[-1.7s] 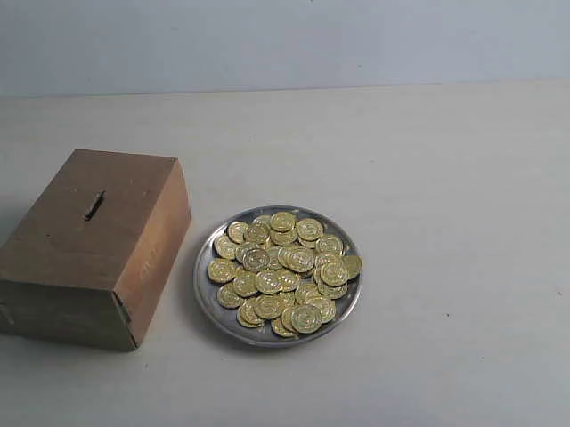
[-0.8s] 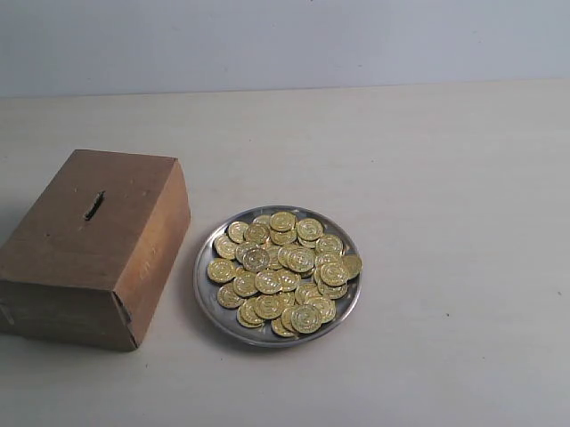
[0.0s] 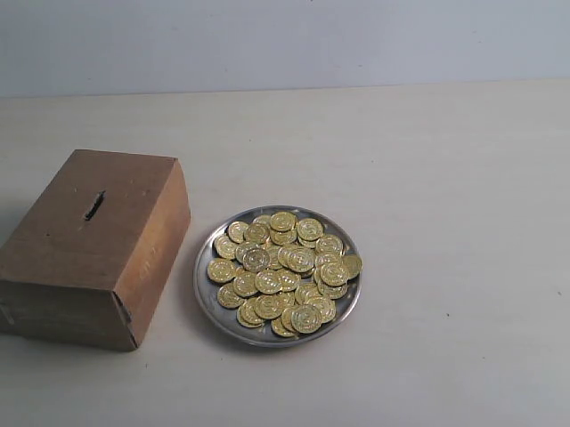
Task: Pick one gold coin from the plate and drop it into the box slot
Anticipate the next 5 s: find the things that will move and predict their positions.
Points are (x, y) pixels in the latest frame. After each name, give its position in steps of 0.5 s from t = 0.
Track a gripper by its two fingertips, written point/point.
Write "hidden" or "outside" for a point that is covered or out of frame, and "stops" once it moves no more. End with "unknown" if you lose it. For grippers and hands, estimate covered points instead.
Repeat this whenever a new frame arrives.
robot's right gripper: outside outside outside (516, 77)/(517, 77) (331, 192)/(332, 192) (308, 260)/(320, 250) (304, 279)/(340, 248) (308, 284)/(339, 255) (315, 295)/(345, 264) (313, 288)/(341, 256) (318, 286)/(346, 256)

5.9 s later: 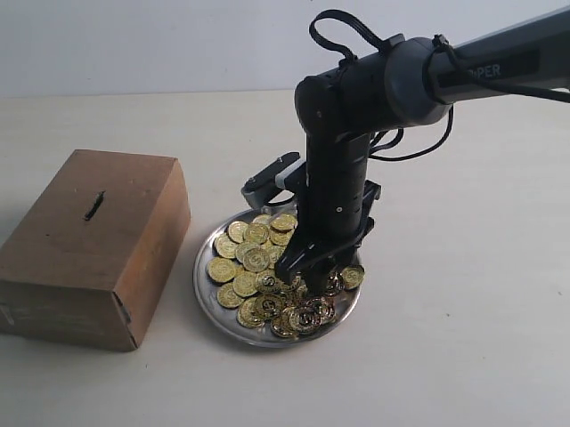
robot's left gripper: outside outside outside outside outside outside outside outside outside (36, 294)/(37, 295) (97, 345)/(93, 367)
robot's right gripper: (314, 292)/(342, 264) (314, 292)/(343, 264) (303, 292)/(332, 262) (306, 286)/(334, 255) (309, 290)/(334, 260) (309, 290)/(335, 261) (313, 287)/(333, 263) (313, 286)/(333, 263) (300, 277)/(320, 253) (227, 282)/(241, 254) (161, 337)/(174, 298)

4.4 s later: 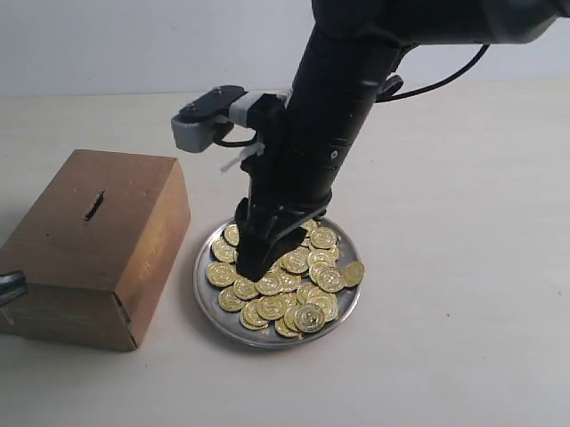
gold coin: hidden hidden hidden hidden hidden hidden hidden (154, 310) (100, 198) (59, 142) (79, 193)
robot's left gripper: (33, 285)/(33, 285) (87, 343)/(85, 353) (105, 314)/(97, 381) (112, 326)/(101, 398) (147, 357)/outside (154, 346)/(137, 406) (145, 378)/(144, 382) (145, 373)/(144, 377) (73, 170)/(75, 172) (53, 148)/(55, 149) (76, 195)/(78, 195)
robot's right gripper: (246, 276)/(262, 249) (173, 309)/(186, 275) (149, 414)/(159, 362) (134, 423)/(143, 369) (132, 425)/(140, 371) outside/(137, 373) outside/(137, 374) (190, 353)/(198, 276) outside outside outside

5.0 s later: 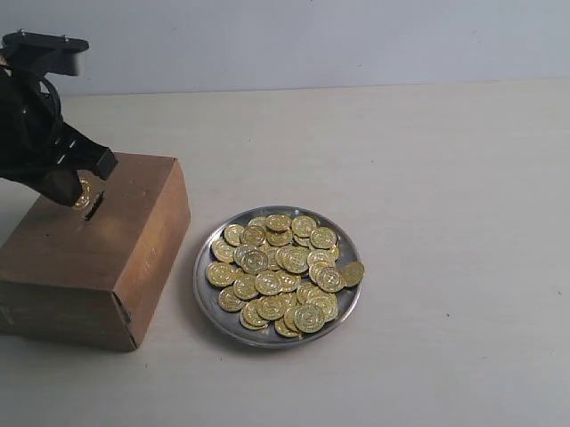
robot's left gripper: (76, 195)/(78, 195) (79, 195)/(81, 196) (80, 195)/(82, 195) (84, 198)/(86, 198) (79, 197)/(92, 200) (63, 60)/(64, 60) (27, 206)/(27, 206) (32, 252)/(32, 253) (39, 273)/(40, 273) (40, 277)/(41, 277) (43, 294)/(44, 295)
robot's right gripper: outside outside outside outside outside outside (527, 261)/(527, 261) (484, 340)/(484, 339) (484, 342)/(485, 341) (487, 330)/(488, 329) (484, 340)/(484, 340)

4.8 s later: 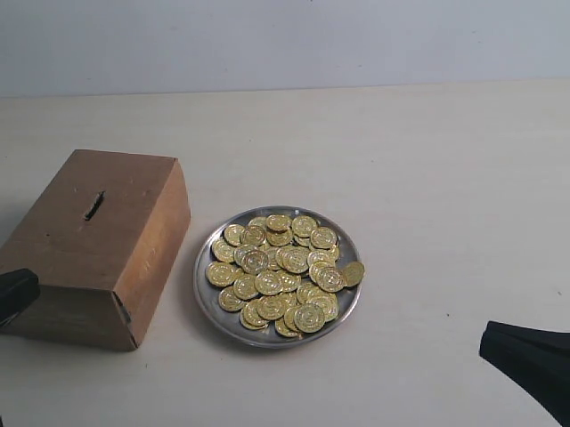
robot's left gripper: (42, 288)/(43, 288) (43, 294)/(44, 295) outside outside outside outside outside outside stops
robot's right gripper: (485, 344)/(485, 343) (487, 329)/(487, 329) (528, 279)/(528, 278) outside outside stops

